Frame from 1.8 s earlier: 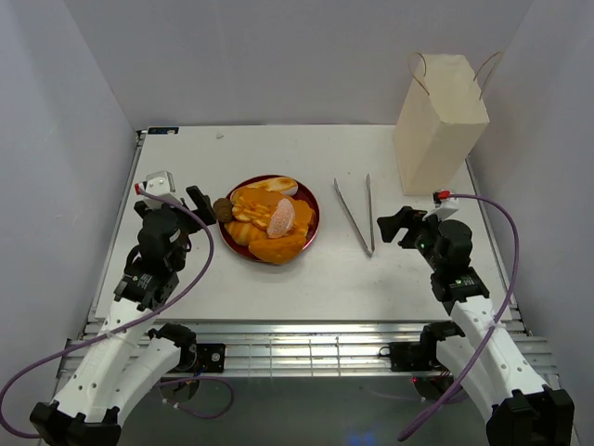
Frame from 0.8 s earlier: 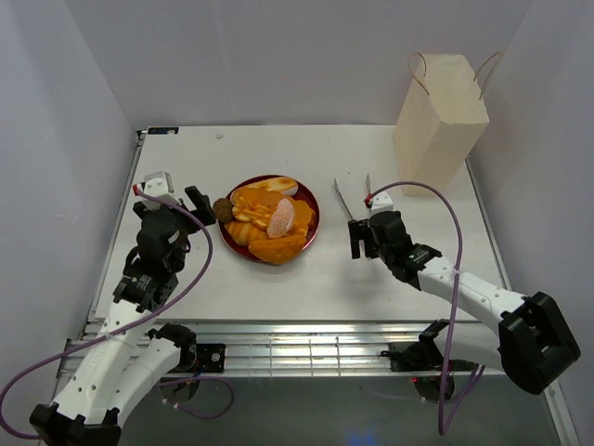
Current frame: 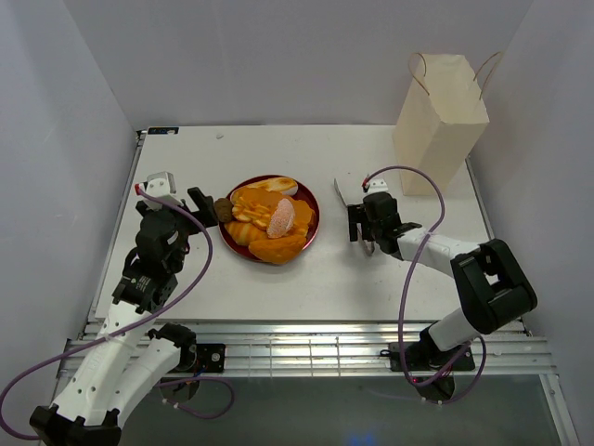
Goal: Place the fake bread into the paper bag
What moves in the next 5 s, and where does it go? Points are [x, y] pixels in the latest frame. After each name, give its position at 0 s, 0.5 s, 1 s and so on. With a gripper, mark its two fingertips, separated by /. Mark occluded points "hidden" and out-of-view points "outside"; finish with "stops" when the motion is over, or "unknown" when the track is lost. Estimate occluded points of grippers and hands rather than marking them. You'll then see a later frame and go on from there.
metal tongs: [360, 216] [360, 216] [360, 216] [360, 216] [362, 215] [365, 216] [368, 213] [356, 208] [331, 207] [280, 225] [255, 236]
robot's left gripper: [176, 204]/[209, 197] [179, 204]/[212, 197] [181, 204]/[214, 198] [183, 204]/[216, 199] [186, 205]/[219, 202] [187, 205]/[220, 202] [189, 206]/[222, 203] [185, 206]/[218, 202] [180, 206]/[213, 201] [159, 208]/[194, 198] [153, 210]/[188, 198]
robot's right gripper: [354, 229]/[381, 225] [348, 225]/[374, 221] [351, 226]/[378, 223] [351, 222]/[374, 219] [354, 222]/[373, 220] [357, 224]/[375, 221] [362, 220]/[380, 219] [351, 214]/[370, 210] [324, 216]/[343, 208] [275, 234]/[292, 222] [250, 244]/[264, 232]

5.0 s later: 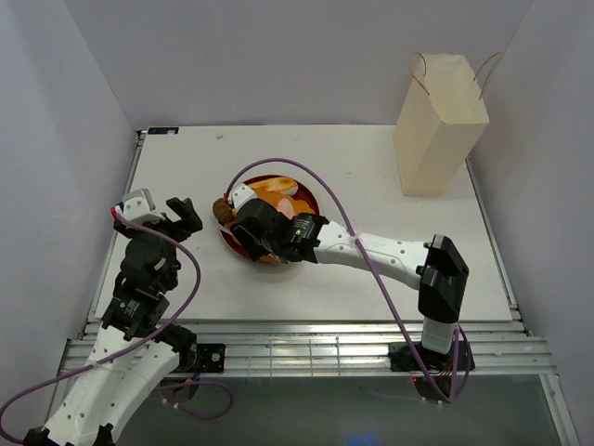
metal tongs: [253, 237] [248, 233] [248, 232] [248, 229] [250, 221] [264, 206] [317, 167] [383, 135] [429, 123] [449, 123] [459, 125]
small round brown bread: [224, 210] [223, 209] [223, 209] [223, 209] [218, 198] [227, 178] [282, 127] [358, 87] [413, 72] [439, 76] [453, 85]
robot's right gripper: [249, 244]/[264, 231] [245, 245]/[257, 232] [250, 240]/[257, 233] [250, 239]/[257, 233] [249, 228]/[257, 222] [254, 216]/[262, 209] [310, 175]/[319, 171] [383, 138]/[393, 136] [423, 130]/[434, 129] [448, 126]/[460, 127] [453, 130]/[464, 131]

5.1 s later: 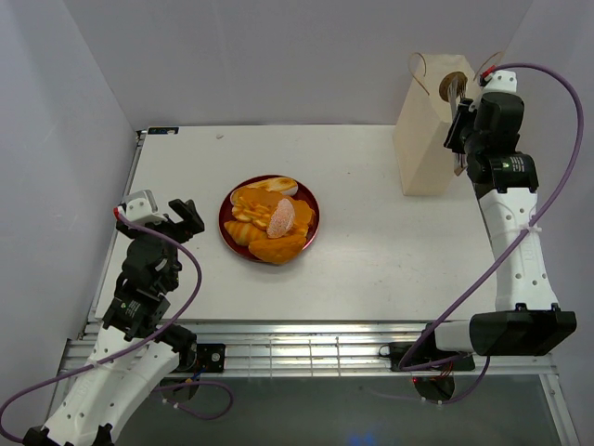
metal tongs: [459, 125] [459, 125] [459, 124] [445, 119] [382, 139] [347, 198] [335, 218] [324, 237] [314, 254] stops
small round brown bread: [453, 86] [442, 104] hidden hidden hidden hidden hidden hidden hidden hidden hidden
robot's right gripper: [453, 130]/[463, 132] [449, 128]/[464, 131] [448, 127]/[465, 130] [434, 125]/[451, 126] [371, 147]/[387, 143] [341, 211]/[354, 204] [320, 254]/[330, 241] [318, 266]/[328, 249] [315, 264]/[323, 245] [318, 262]/[324, 248] [314, 261]/[318, 250]

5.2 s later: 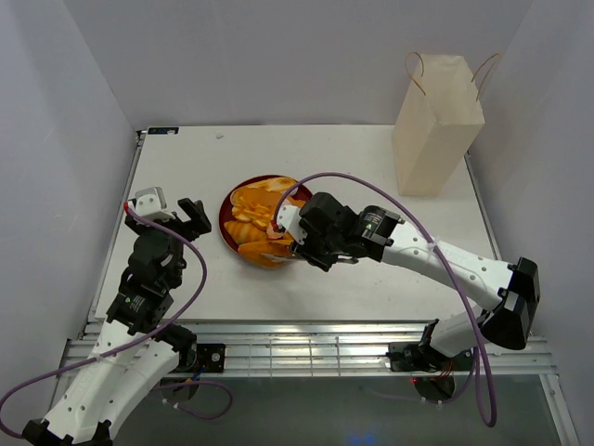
metal tongs: [309, 256] [306, 244] [318, 211] [386, 139] [451, 117] [462, 115] [459, 116] [457, 116] [456, 113] [450, 114] [408, 142]
large orange pastry: [265, 254] [260, 235] [275, 184] [358, 87] [443, 55] [455, 65] [448, 76] [445, 85] hidden hidden hidden
oval sugar-topped orange bun: [281, 221] [279, 220] [276, 226] [280, 258] [308, 273] [295, 286] [291, 281] [291, 275] stops
robot's right gripper: [310, 262]/[314, 251] [302, 258]/[306, 247] [312, 217]/[319, 207] [377, 140]/[389, 136] [447, 120]/[461, 122] [460, 122]/[471, 125] [453, 121]/[463, 123] [447, 119]/[463, 122] [448, 116]/[464, 119] [444, 115]/[458, 117] [406, 145]/[420, 141]

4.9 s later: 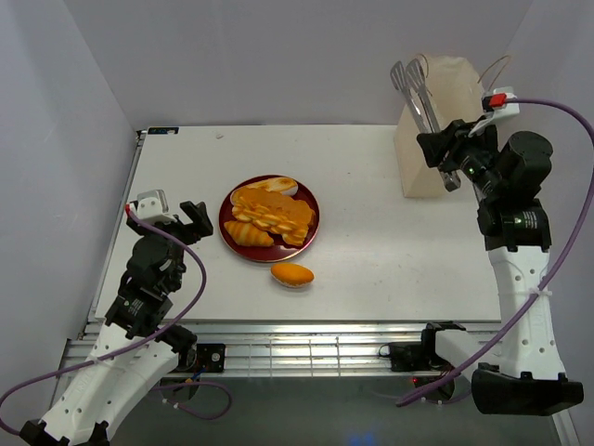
metal tongs: [430, 125] [336, 206] [325, 271] [325, 280] [325, 280] [324, 281] [324, 281] [321, 270] [335, 226] [405, 145] [461, 117]
oval sugar-topped orange bun: [291, 275] [291, 275] [291, 275] [291, 275] [291, 274] [290, 274] [289, 273] [285, 262] [303, 200] [390, 98] [465, 71]
robot's right gripper: [418, 135]/[433, 132] [327, 223]/[336, 211] [329, 280]/[335, 265] [329, 289]/[335, 273] [328, 288]/[335, 271] [326, 290]/[333, 273] [326, 288]/[330, 278] [320, 278]/[325, 268] [338, 230]/[346, 222] [407, 148]/[420, 146] [455, 125]/[468, 127]

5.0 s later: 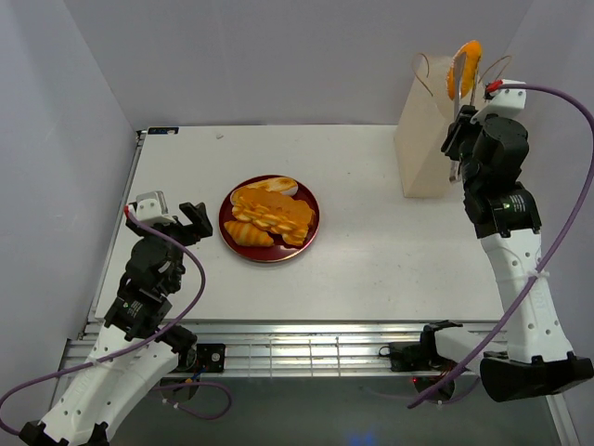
metal tongs: [460, 117] [469, 118] [461, 133] [461, 131] [459, 130] [418, 122] [344, 195] [318, 226] [304, 230] [295, 230] [293, 230]
oval sugar-topped orange bun: [464, 71] [471, 78] [460, 98] [452, 114] hidden hidden hidden hidden hidden hidden hidden
robot's right gripper: [454, 125]/[467, 127] [461, 125]/[473, 128] [455, 138]/[466, 141] [450, 136]/[468, 141] [448, 134]/[466, 138] [420, 126]/[437, 123] [325, 215]/[335, 204] [318, 245]/[328, 232] [314, 246]/[323, 234] [304, 242]/[312, 230] [304, 242]/[309, 235]

